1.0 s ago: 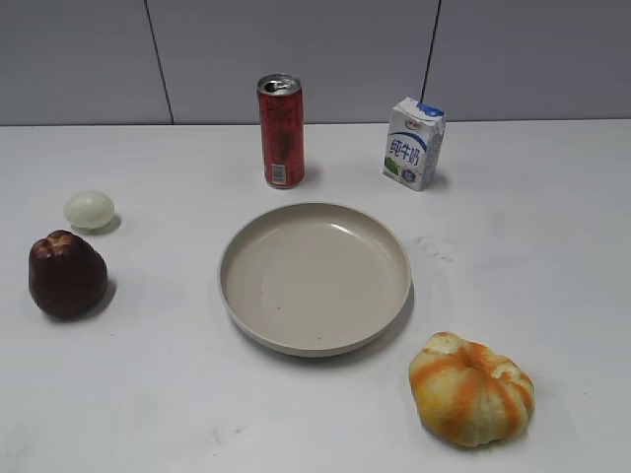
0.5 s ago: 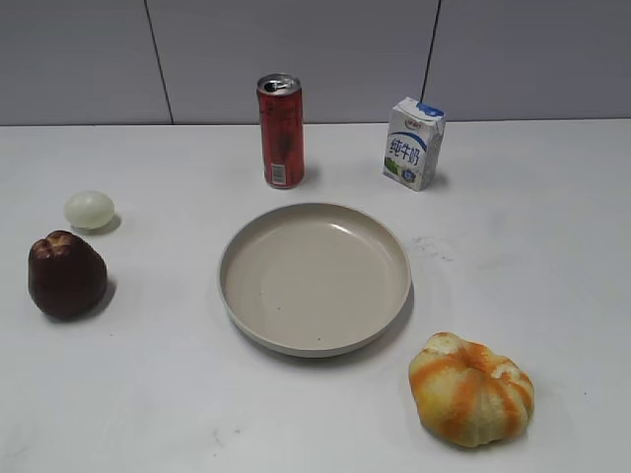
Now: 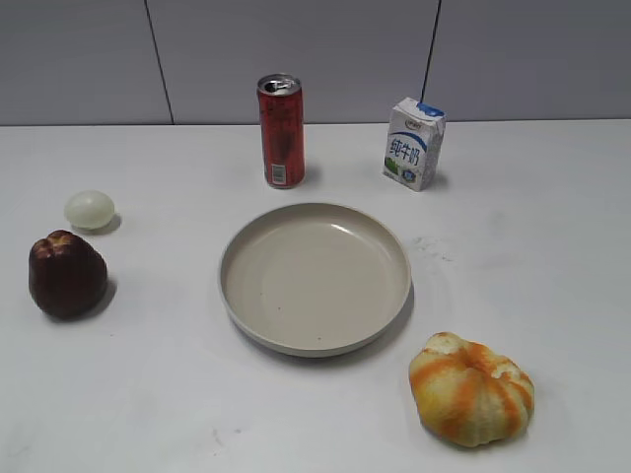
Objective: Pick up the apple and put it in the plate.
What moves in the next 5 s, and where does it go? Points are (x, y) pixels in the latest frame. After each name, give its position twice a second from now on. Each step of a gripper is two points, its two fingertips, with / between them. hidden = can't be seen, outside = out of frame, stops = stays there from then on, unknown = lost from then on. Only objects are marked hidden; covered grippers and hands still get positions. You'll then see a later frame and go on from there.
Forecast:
dark red apple: (67, 275) (67, 275) (67, 275) (67, 275) (67, 275) (67, 275) (85, 264) (196, 192) (302, 201) (301, 250) (301, 250)
robot's left gripper: outside outside outside (29, 218)/(83, 236) (22, 231)/(75, 252) (39, 270)/(90, 287) (42, 272)/(90, 288) (143, 177)/(186, 199) (292, 203)/(330, 233) (285, 231)/(326, 266) (168, 102)/(218, 121)

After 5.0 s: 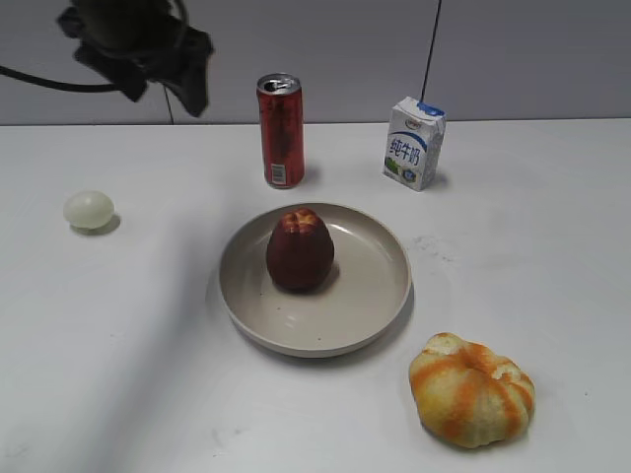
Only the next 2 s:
robot's left gripper: (149, 100)/(200, 117) outside outside outside outside

